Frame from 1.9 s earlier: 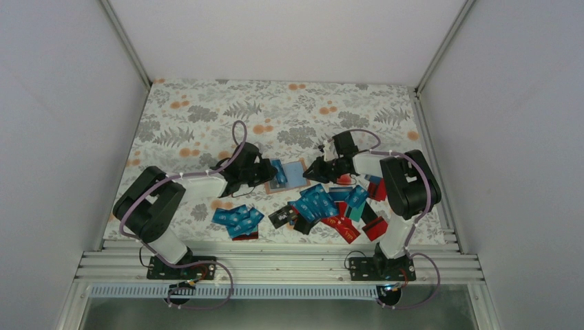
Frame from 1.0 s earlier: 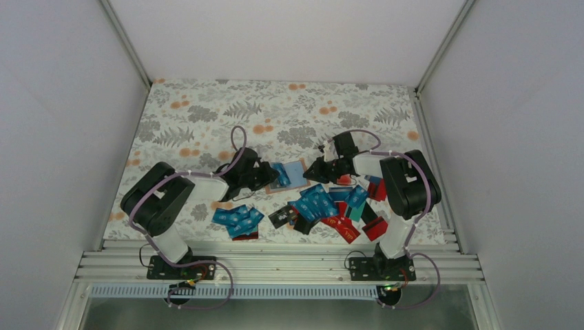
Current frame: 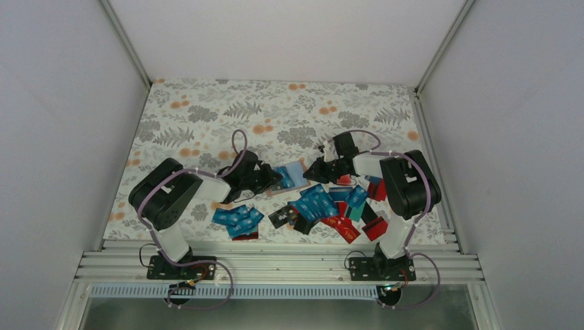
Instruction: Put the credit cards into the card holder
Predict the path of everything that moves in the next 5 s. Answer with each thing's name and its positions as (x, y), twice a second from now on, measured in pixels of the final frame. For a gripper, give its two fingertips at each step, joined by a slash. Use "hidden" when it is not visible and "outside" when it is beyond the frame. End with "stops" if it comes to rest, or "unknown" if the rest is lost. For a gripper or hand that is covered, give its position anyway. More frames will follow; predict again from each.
blue credit card: (284, 178) (282, 180) (283, 180) (288, 179) (290, 177) (292, 177) (295, 176) (297, 177) (295, 178) stops
robot's left gripper: (282, 177)/(282, 177) (280, 178)/(280, 178) (281, 179)/(282, 179) (284, 178)/(284, 178) (287, 177)/(288, 177) (290, 177)/(291, 177) (292, 176)/(293, 175) (289, 179)/(298, 175) (280, 181)/(293, 178) (282, 182)/(283, 182) (285, 181)/(285, 181)

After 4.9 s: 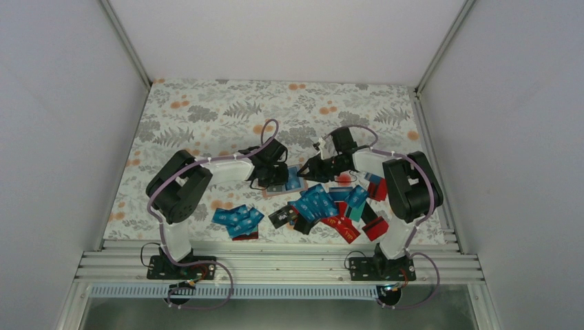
blue VIP credit card: (325, 205) (325, 205) (325, 205) (325, 205) (325, 205) (325, 205) (321, 208) (310, 211) (305, 212) (299, 214) (293, 215)
black VIP credit card: (282, 216) (282, 216) (282, 216) (282, 216) (282, 216) (282, 216) (282, 216) (273, 221) (271, 222) (268, 225) (261, 231)
plain black credit card: (306, 222) (306, 222) (306, 222) (306, 222) (306, 222) (306, 222) (306, 222) (295, 227) (291, 228) (286, 229) (276, 231)
blue credit card: (306, 209) (306, 209) (306, 209) (306, 209) (306, 209) (308, 210) (308, 211) (292, 214) (289, 215) (285, 217) (278, 220)
robot's left gripper: (284, 181)/(285, 181) (285, 181)/(286, 181) (281, 179)/(281, 179) (257, 182)/(258, 181) (272, 192)/(277, 192) (301, 198)/(311, 199) (299, 197)/(309, 198) (293, 196)/(304, 197) (286, 197)/(297, 198) (282, 196)/(293, 197) (277, 197)/(287, 197)
robot's right gripper: (298, 175)/(304, 178) (294, 179)/(301, 182) (285, 178)/(292, 180) (263, 181)/(271, 182) (280, 179)/(290, 180) (323, 194)/(338, 198) (310, 200)/(331, 202) (308, 207)/(320, 206) (300, 211)/(317, 210) (299, 218)/(316, 214) (299, 226)/(309, 223)

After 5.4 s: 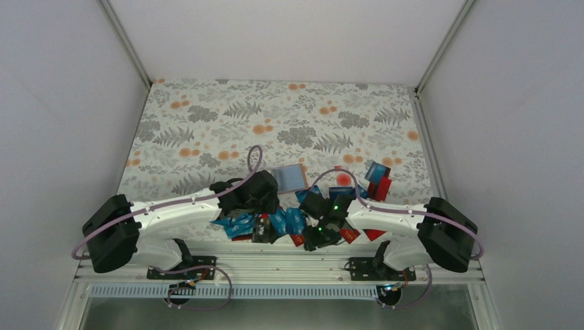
robot's left gripper: (267, 202)/(279, 202) (254, 224)/(268, 226) (284, 213)/(293, 215) (290, 211)/(298, 214) (292, 215)/(298, 217) (292, 215)/(298, 217) (292, 216)/(297, 218) (292, 216)/(297, 218) (291, 215)/(297, 217) (290, 235)/(295, 237) (293, 231)/(298, 233)
robot's right gripper: (306, 248)/(319, 244) (298, 239)/(315, 238) (302, 246)/(315, 253) (301, 242)/(311, 251) (300, 238)/(308, 248) (293, 237)/(301, 246) (294, 236)/(300, 245) (299, 231)/(305, 239) (300, 221)/(307, 229) (299, 212)/(306, 219) (307, 224)/(316, 230)

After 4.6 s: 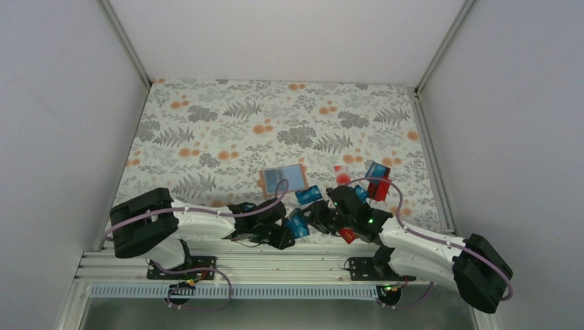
blue VIP credit card: (297, 224) (301, 224) (299, 225) (295, 246) (295, 244) (295, 244) (297, 242) (298, 240) (294, 185) (284, 162) (282, 159)
robot's left gripper: (289, 241)/(294, 243) (291, 218)/(297, 220) (290, 206)/(296, 207) (300, 226)/(304, 228) (296, 221)/(301, 223) (285, 238)/(289, 240) (286, 245)/(291, 247) (290, 245)/(294, 247) (276, 195)/(284, 197) (260, 153)/(265, 155) (263, 159)/(264, 163)
robot's right gripper: (300, 213)/(307, 220) (307, 224)/(318, 229) (302, 222)/(312, 224) (300, 236)/(310, 237) (306, 247)/(316, 249) (300, 250)/(308, 253) (299, 249)/(305, 252) (301, 247)/(303, 248) (299, 199)/(299, 199) (288, 172)/(289, 171) (287, 168)/(286, 167)

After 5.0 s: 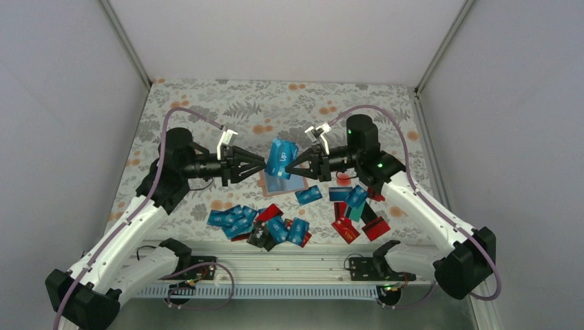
blue VIP credit card: (282, 159) (281, 159) (282, 159) (282, 158) (284, 185) (286, 215) stops
robot's left gripper: (263, 160)/(264, 164) (264, 163)/(264, 167) (265, 165)/(266, 167) (265, 165)/(265, 165) (266, 163)/(266, 163) (272, 180)/(273, 180) (247, 215)/(264, 217) (232, 242)/(251, 234) (237, 249)/(255, 240) (248, 249)/(261, 239) (253, 245)/(263, 238)
robot's right gripper: (286, 168)/(286, 168) (286, 168)/(286, 167) (286, 168)/(286, 167) (286, 167)/(286, 166) (297, 175)/(298, 175) (300, 182)/(303, 181) (293, 217)/(300, 217) (272, 215)/(277, 214) (272, 223)/(275, 222) (277, 229)/(279, 228) (277, 229)/(279, 229)

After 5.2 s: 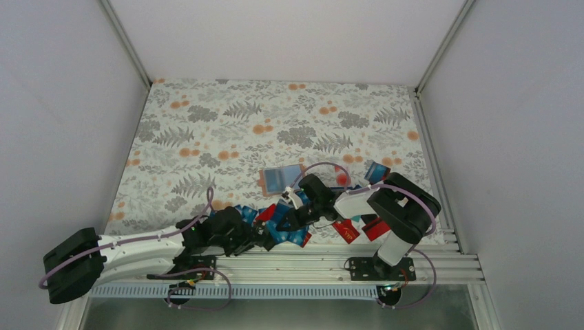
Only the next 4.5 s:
blue VIP credit card: (283, 216) (283, 216) (285, 217) (293, 215) stops
black VIP credit card: (259, 233) (258, 227) (259, 223) (259, 203) (266, 181) (280, 161) (294, 140) (296, 138) (295, 141) (287, 157)
robot's left gripper: (253, 244)/(261, 237) (255, 234)/(257, 232) (255, 225)/(256, 225) (254, 205)/(254, 205) (268, 166)/(269, 165) (283, 150)/(284, 150) (290, 147)/(291, 147) (291, 147)/(292, 146) (254, 153)/(266, 154) (268, 164)/(274, 169)
robot's right gripper: (277, 229)/(279, 229) (277, 230)/(279, 230) (278, 229)/(280, 229) (297, 194)/(302, 194) (298, 161)/(303, 164) (297, 148)/(300, 152) (298, 143)/(299, 145) (299, 142)/(299, 142) (300, 148)/(300, 148) (289, 167)/(289, 167)

